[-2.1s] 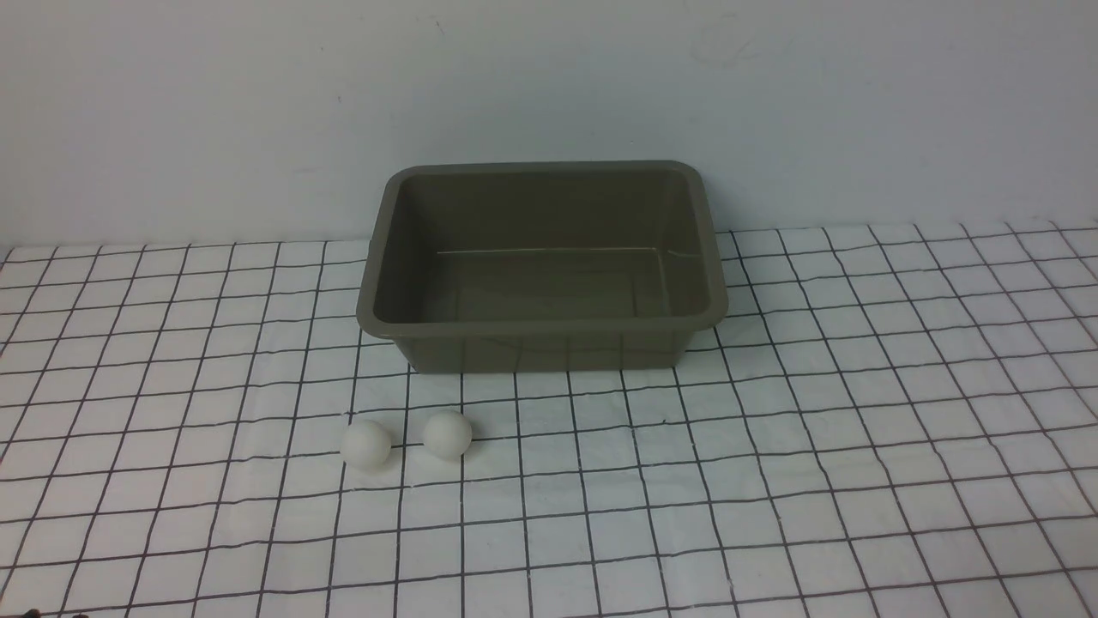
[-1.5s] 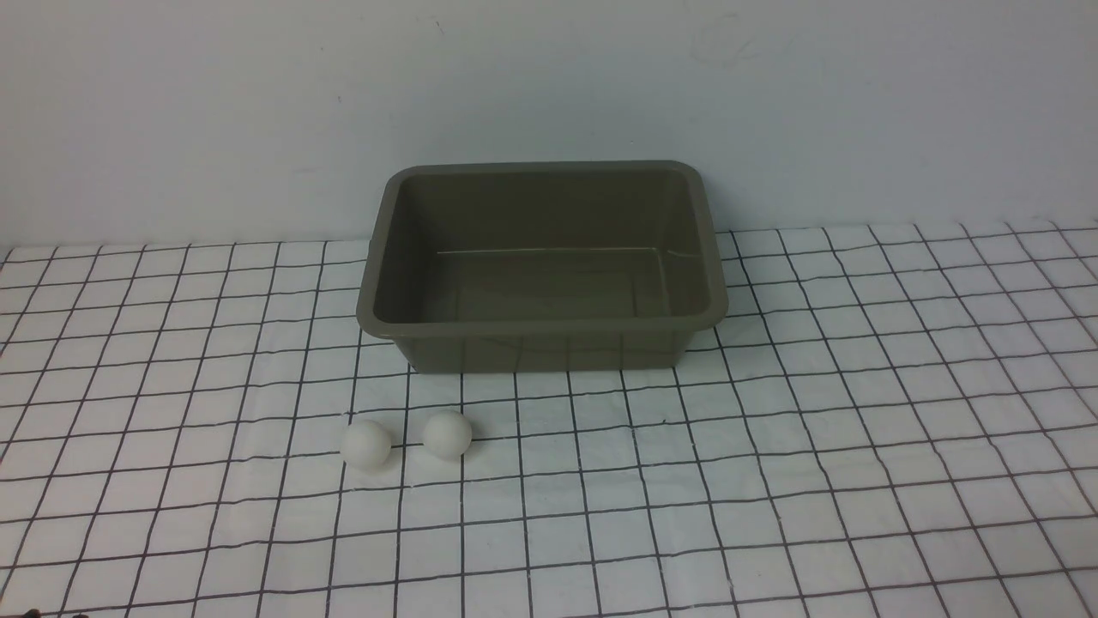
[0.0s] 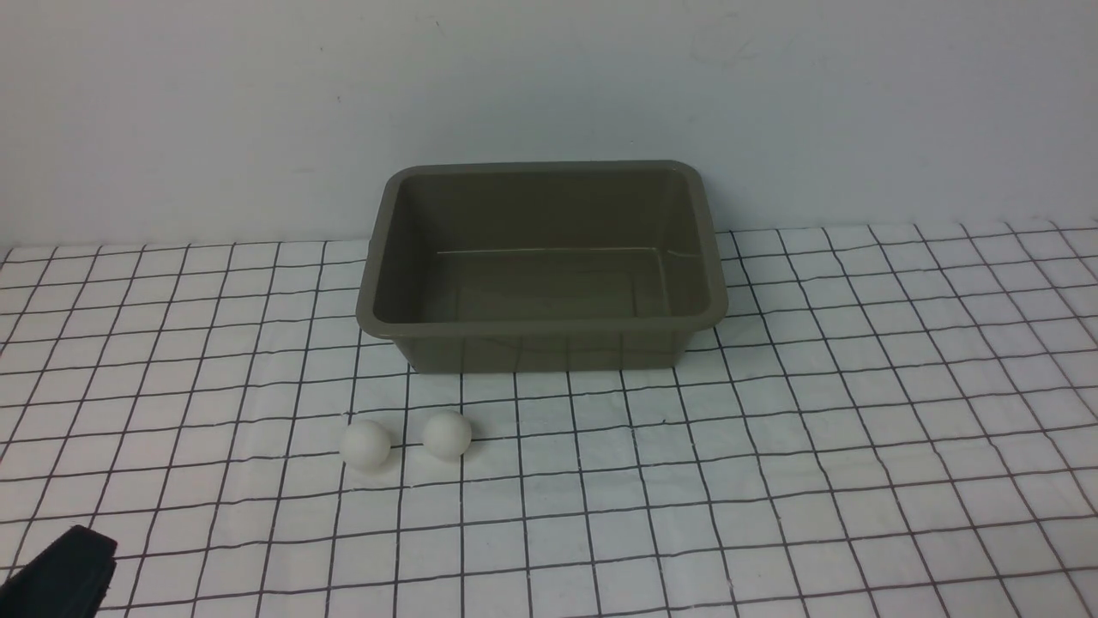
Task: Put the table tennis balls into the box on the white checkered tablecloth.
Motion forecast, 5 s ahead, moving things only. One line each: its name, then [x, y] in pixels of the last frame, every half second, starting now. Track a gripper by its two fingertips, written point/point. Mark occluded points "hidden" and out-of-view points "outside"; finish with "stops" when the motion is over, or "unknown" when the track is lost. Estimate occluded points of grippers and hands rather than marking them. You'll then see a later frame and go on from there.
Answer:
robot's left gripper: [77, 547]/[75, 531] [33, 417]/[61, 426] [217, 336]/[248, 349] [261, 370]/[303, 389] [286, 393]/[328, 411] [318, 391]/[369, 413] [344, 412]/[393, 434] [343, 428]/[390, 448] [350, 427]/[384, 440] [360, 437]/[393, 452] [298, 391]/[337, 407]

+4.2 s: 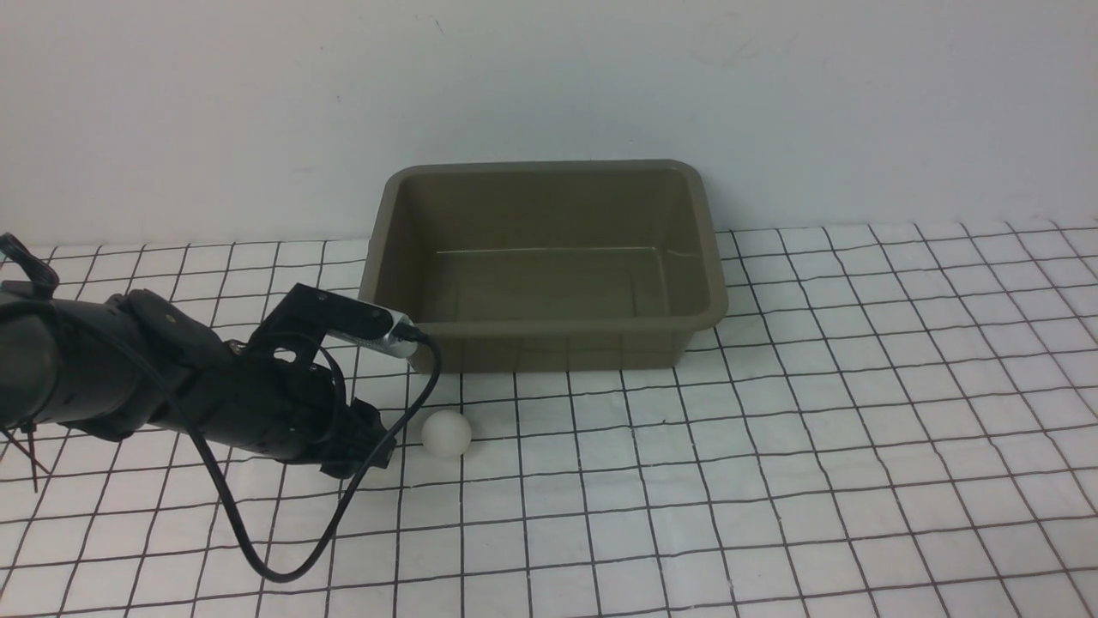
white table tennis ball: hidden hidden hidden hidden [434, 288] [446, 312] [447, 303] [448, 299] [448, 302] hidden [446, 306]
robot's left gripper: [358, 438]/[391, 451] [330, 450]/[364, 468] [317, 293]/[356, 308] [413, 243]/[445, 258] [418, 231]/[460, 253] [346, 230]/[387, 250] [346, 382]/[388, 403] [423, 410]/[470, 438] [428, 416]/[474, 444] [434, 445]/[467, 464] [414, 421]/[449, 443]

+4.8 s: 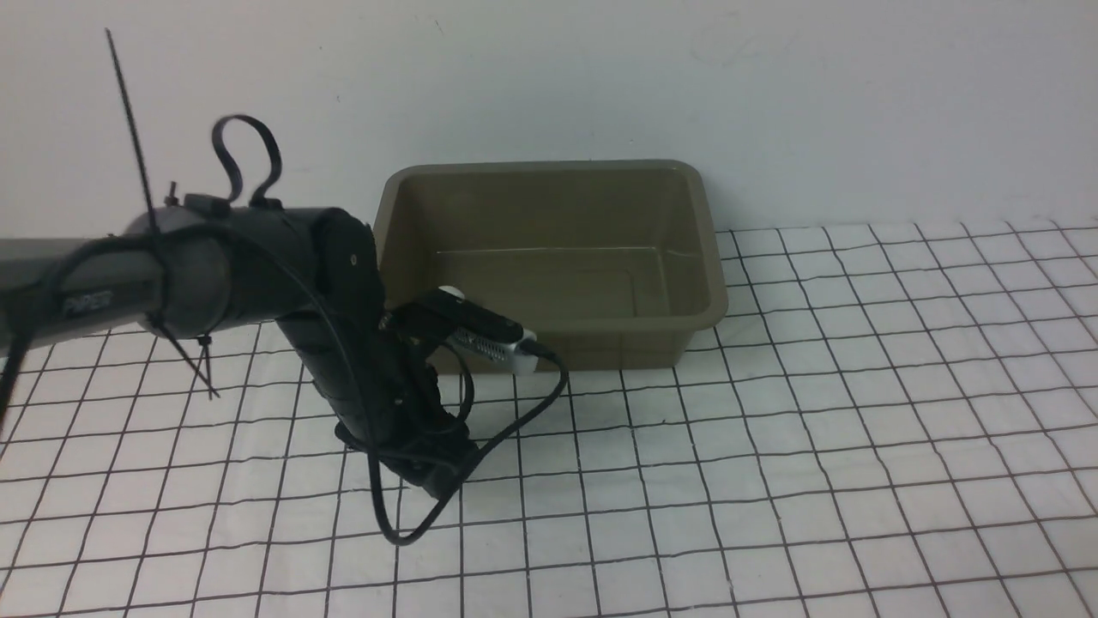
white table tennis ball: hidden hidden hidden [497, 298] [497, 295] [496, 292] [519, 319] hidden hidden [592, 335] [595, 335]
robot's left gripper: [418, 474]/[451, 494] [445, 249]/[480, 276] [491, 234]/[522, 258] [492, 237]/[526, 265] [434, 148]/[434, 149] [277, 306]/[277, 306] [182, 447]/[182, 447] [138, 461]/[138, 461] outside [85, 582]/[85, 582] [80, 576]/[80, 576]

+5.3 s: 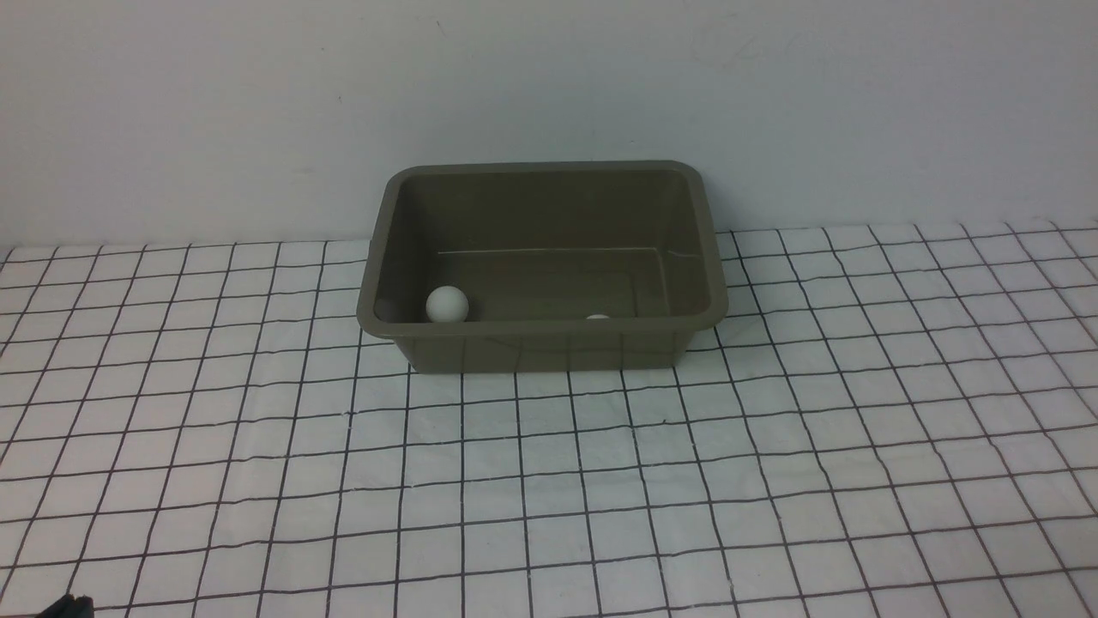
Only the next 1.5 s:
robot's left gripper: [78, 610]/[78, 610] outside stops

